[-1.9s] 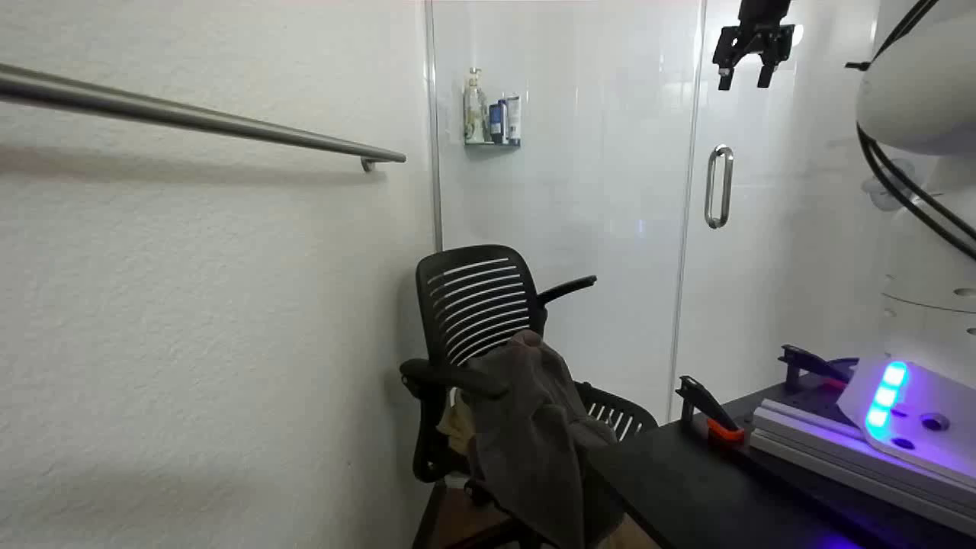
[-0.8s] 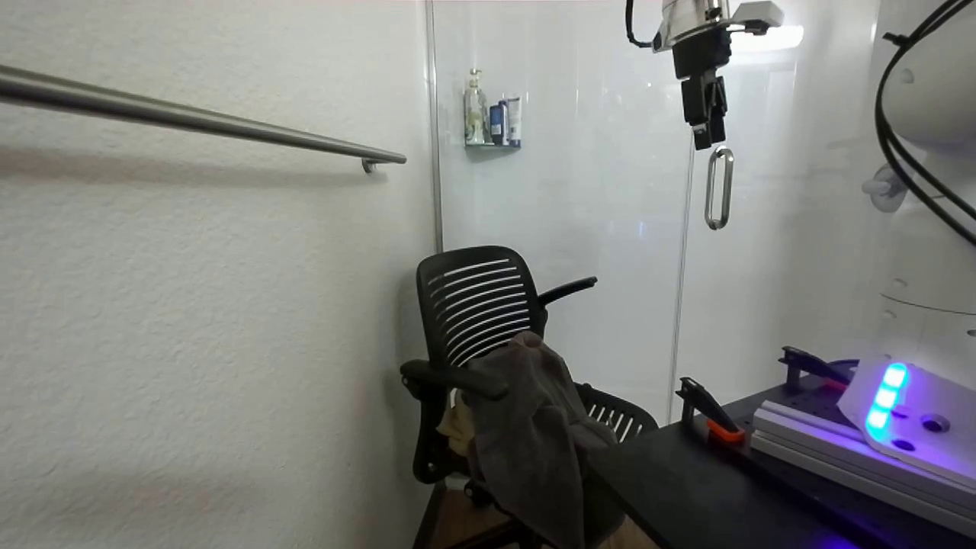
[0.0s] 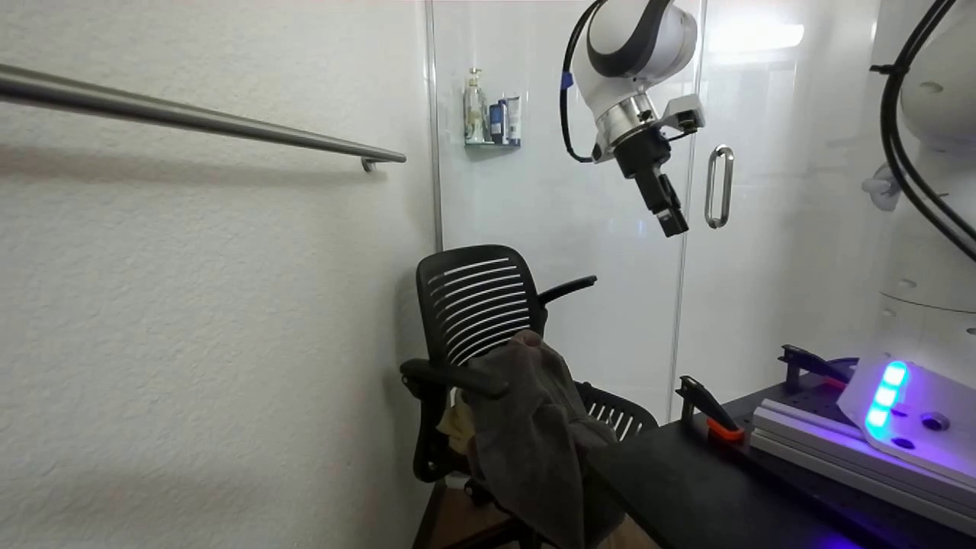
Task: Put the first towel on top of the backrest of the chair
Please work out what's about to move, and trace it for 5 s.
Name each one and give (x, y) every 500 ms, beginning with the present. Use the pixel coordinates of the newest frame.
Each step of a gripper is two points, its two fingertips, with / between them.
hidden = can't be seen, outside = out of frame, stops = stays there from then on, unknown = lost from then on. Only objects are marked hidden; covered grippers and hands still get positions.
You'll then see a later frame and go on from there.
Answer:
gripper: (679, 232)/(674, 234) (662, 242)/(643, 240) (639, 258)/(607, 254) (592, 288)/(553, 289) (597, 295)/(555, 297) (579, 314)/(537, 314) (570, 324)/(529, 321) (580, 340)/(539, 341) (559, 359)/(519, 361) (559, 362)/(520, 363) (553, 375)/(524, 376)

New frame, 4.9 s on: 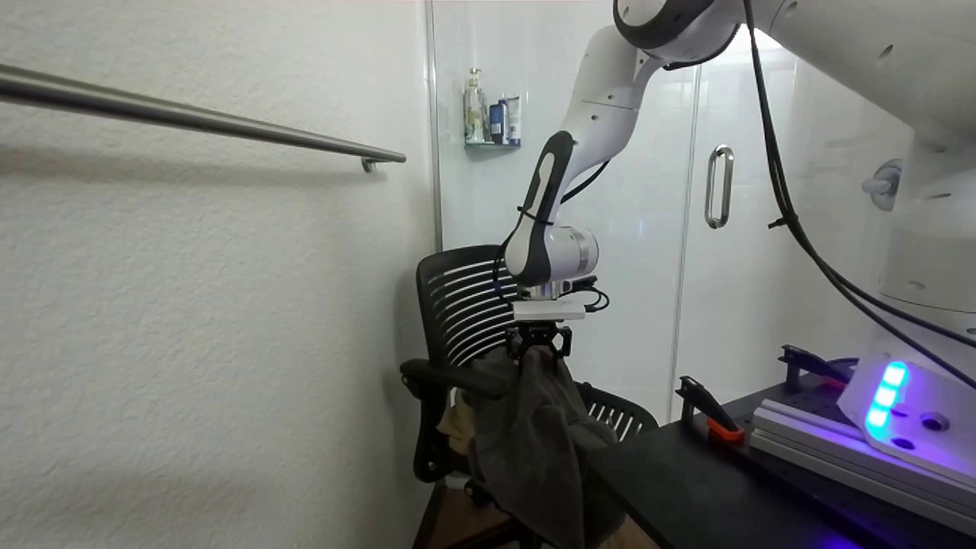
dark grey towel: (535, 436) (537, 438) (537, 437) (538, 422) (546, 384) (553, 330) (552, 321) (524, 247) (506, 157) (527, 144) (505, 155)
gripper: (554, 373)/(523, 374) (542, 379)/(531, 379) (538, 378)/(536, 378) (544, 329)/(542, 329) (550, 269)/(548, 268) (542, 175)/(540, 174) (542, 170)/(540, 169) (524, 90)/(522, 89) outside outside (519, 3)/(518, 1)

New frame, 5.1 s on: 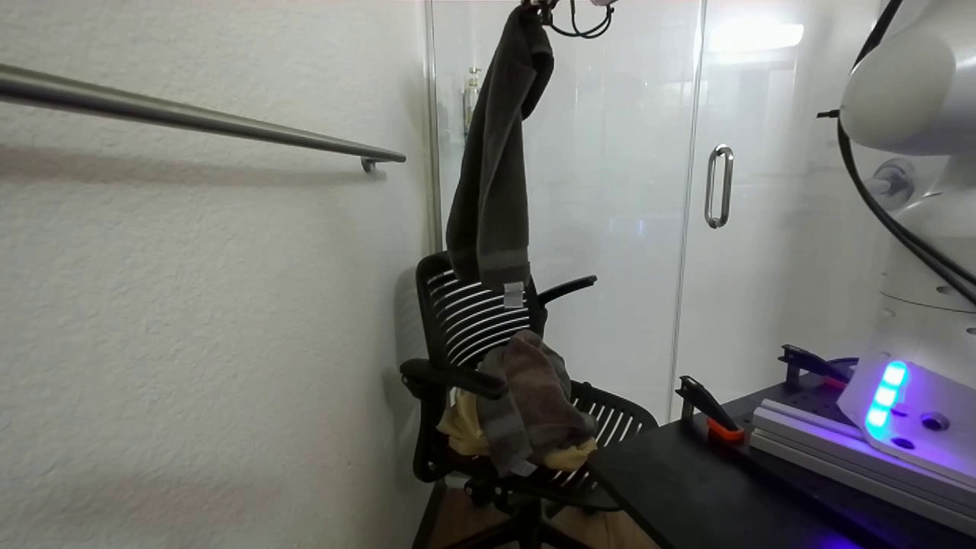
dark grey towel: (496, 157) (519, 117) (493, 93) (438, 135) (461, 177) (469, 182) (477, 173) (485, 143) (485, 128) (474, 135) (462, 143)
gripper: (520, 18)/(519, 16) outside outside outside (467, 72)/(466, 70) (494, 111)/(493, 109) (469, 39)/(469, 37) outside (469, 8)/(469, 6) (458, 21)/(459, 19) (459, 22)/(459, 20)

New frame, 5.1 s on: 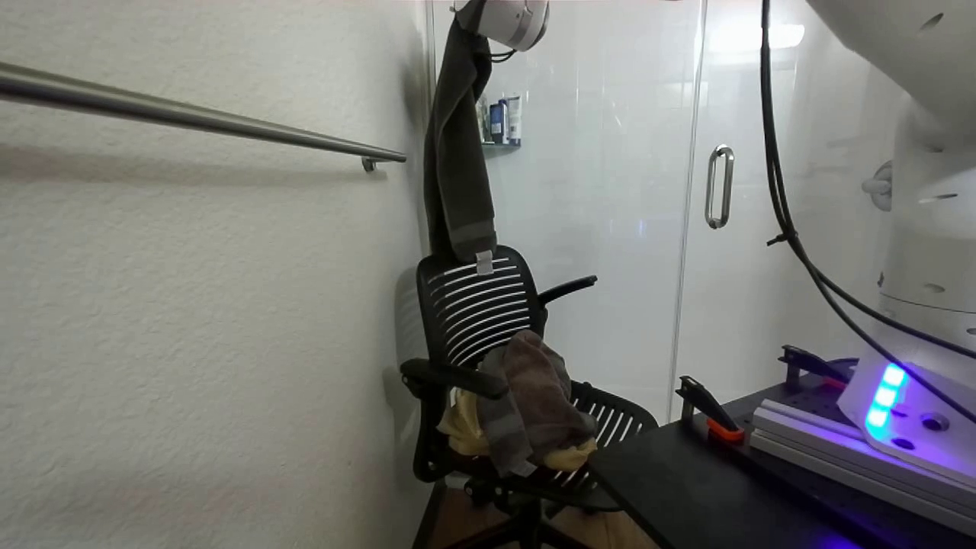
dark grey towel: (459, 145) (474, 141) (464, 149) (456, 168) (466, 181) (472, 191) (477, 196) (480, 195) (484, 194) (482, 195) (499, 197)
gripper: (466, 23)/(466, 20) (485, 9)/(486, 7) (460, 22)/(461, 21) (452, 64)/(454, 63) (470, 89)/(470, 88) (482, 108)/(483, 107) (484, 118)/(484, 117) (482, 115)/(482, 114) (500, 119)/(499, 118) (469, 131)/(469, 130) (515, 137)/(515, 136)

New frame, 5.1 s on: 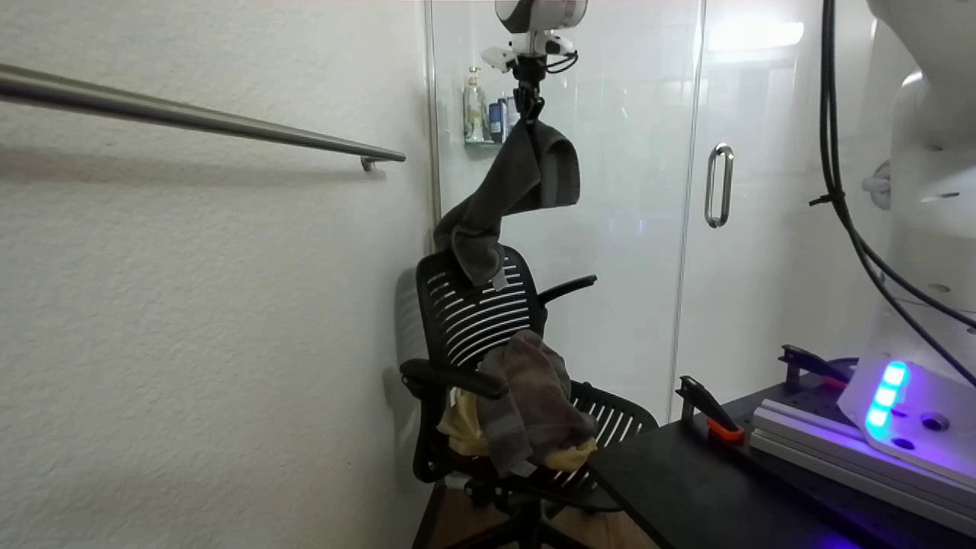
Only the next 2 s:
dark grey towel: (503, 198) (494, 197) (485, 207) (488, 225) (490, 252)
gripper: (527, 134)/(527, 133) (505, 127)/(504, 126) (492, 151)/(492, 150) (502, 161)/(501, 160) (511, 157)/(506, 153)

